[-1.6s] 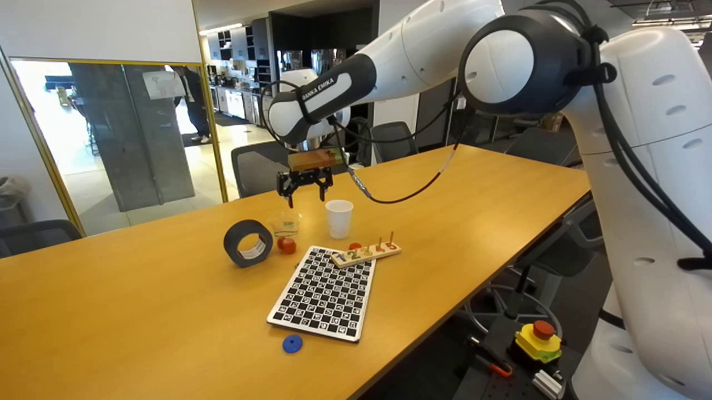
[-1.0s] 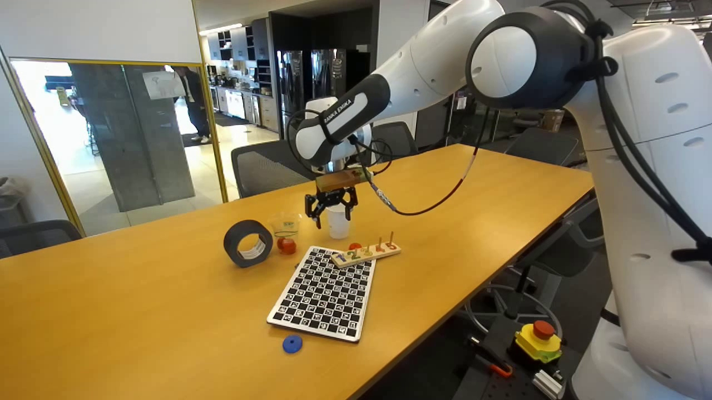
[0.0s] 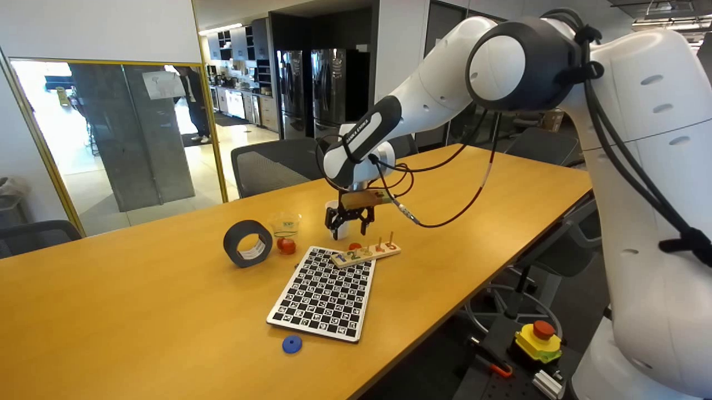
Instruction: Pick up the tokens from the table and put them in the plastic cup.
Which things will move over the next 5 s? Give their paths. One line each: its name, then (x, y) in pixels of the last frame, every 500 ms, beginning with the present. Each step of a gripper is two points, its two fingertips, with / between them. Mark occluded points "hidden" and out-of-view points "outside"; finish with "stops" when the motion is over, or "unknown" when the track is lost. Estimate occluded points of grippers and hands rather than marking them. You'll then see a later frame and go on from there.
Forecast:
orange ring token: (355, 248) (355, 248) (355, 248) (355, 248) (354, 247) (343, 241) (322, 227) (303, 214) (293, 211) (288, 224) (286, 241)
gripper: (362, 234)/(337, 239) (365, 241)/(339, 245) (367, 243)/(341, 247) (365, 246)/(345, 249) (363, 247)/(351, 250) (349, 242)/(338, 244) (327, 225)/(315, 228) (307, 211)/(295, 214) (298, 209)/(286, 212) (299, 211)/(280, 214) (301, 208)/(274, 214)

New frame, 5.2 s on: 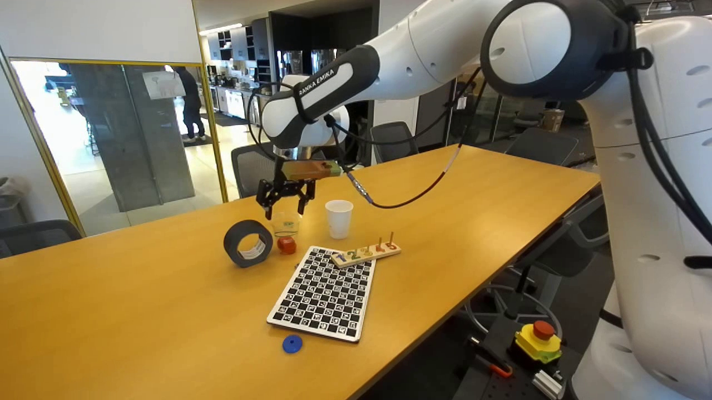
gripper: (300, 213)/(270, 218) (303, 250)/(266, 256) (307, 294)/(263, 302) (313, 322)/(269, 329) (321, 332)/(277, 340) (320, 332)/(276, 340) (318, 335)/(274, 340) (317, 335)/(274, 339) (314, 341)/(271, 341) (311, 343)/(270, 341) (302, 346)/(283, 345)

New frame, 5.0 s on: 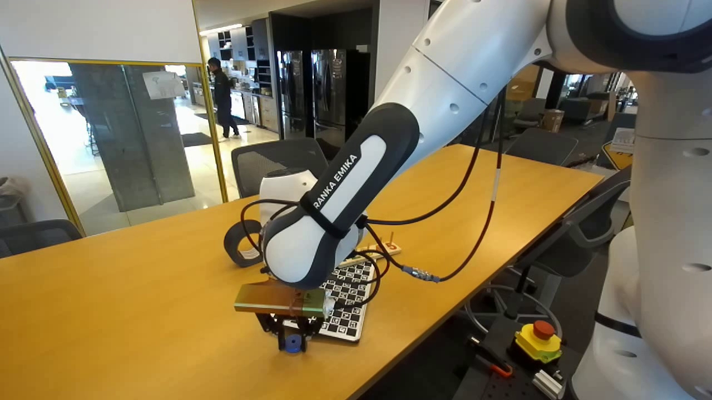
blue ring token: (293, 343) (296, 289) (302, 239) (321, 213) (328, 203) (331, 201) (334, 200) hidden hidden hidden hidden
gripper: (302, 346)/(283, 345) (297, 319)/(277, 319) (313, 238)/(295, 236) (333, 209)/(318, 207) (334, 206)/(321, 203) (336, 203)/(323, 201) (340, 203)/(328, 200) (346, 202)/(326, 198) (360, 196)/(330, 195) (396, 196)/(364, 203) (430, 205)/(403, 218)

